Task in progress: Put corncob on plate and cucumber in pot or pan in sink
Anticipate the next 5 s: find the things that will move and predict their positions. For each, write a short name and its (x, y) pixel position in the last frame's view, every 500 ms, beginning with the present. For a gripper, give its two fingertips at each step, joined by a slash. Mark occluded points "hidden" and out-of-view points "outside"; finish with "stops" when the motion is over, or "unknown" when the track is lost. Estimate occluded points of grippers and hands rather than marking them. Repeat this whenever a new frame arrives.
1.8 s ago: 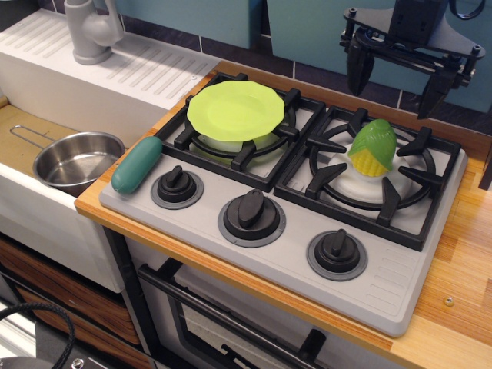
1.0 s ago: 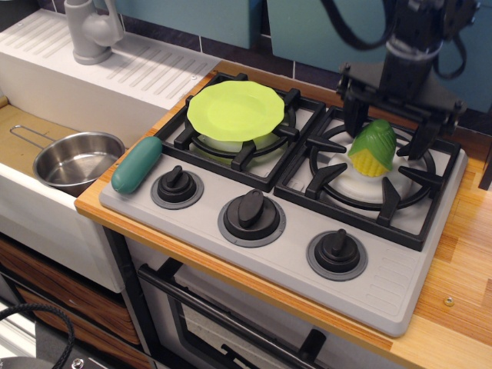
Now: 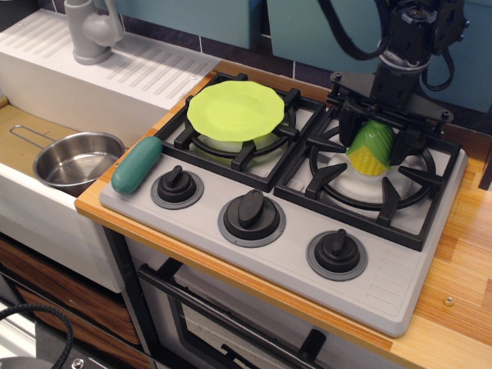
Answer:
toy corncob with green husk: (371, 147) (374, 130) (344, 102) (290, 69) (248, 74) (236, 88) (244, 99) (250, 103) stops
black robot gripper: (346, 146)/(394, 165) (347, 128)/(398, 148) (319, 100)/(365, 120) (268, 66)/(307, 86) (227, 72)/(263, 91) (213, 83)/(251, 104) (216, 87)/(259, 110) (223, 75)/(269, 97) (227, 57)/(274, 78) (228, 42)/(276, 62) (228, 42)/(276, 62)

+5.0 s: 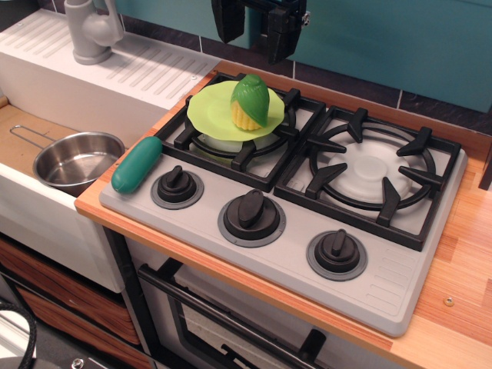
black robot gripper: (228, 42)/(276, 62) (188, 50)/(232, 77) (135, 71)/(178, 100) (117, 114)/(161, 144) (99, 132)/(146, 163) (100, 136)/(145, 166) (110, 137)/(153, 166) (116, 151)/(159, 179) (105, 168)/(146, 192) (113, 168)/(148, 190) (121, 169)/(149, 188)

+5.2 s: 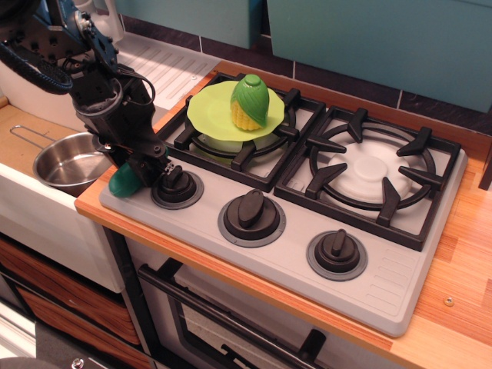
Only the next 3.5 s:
green toy cucumber: (138, 169) (132, 162) (114, 143) (95, 125) (78, 112) (77, 110) stops
black robot gripper: (125, 169)/(150, 187) (117, 159)/(144, 179) (101, 140)/(127, 159) (85, 121)/(109, 139) (70, 108)/(91, 126) (68, 106)/(89, 124) stops

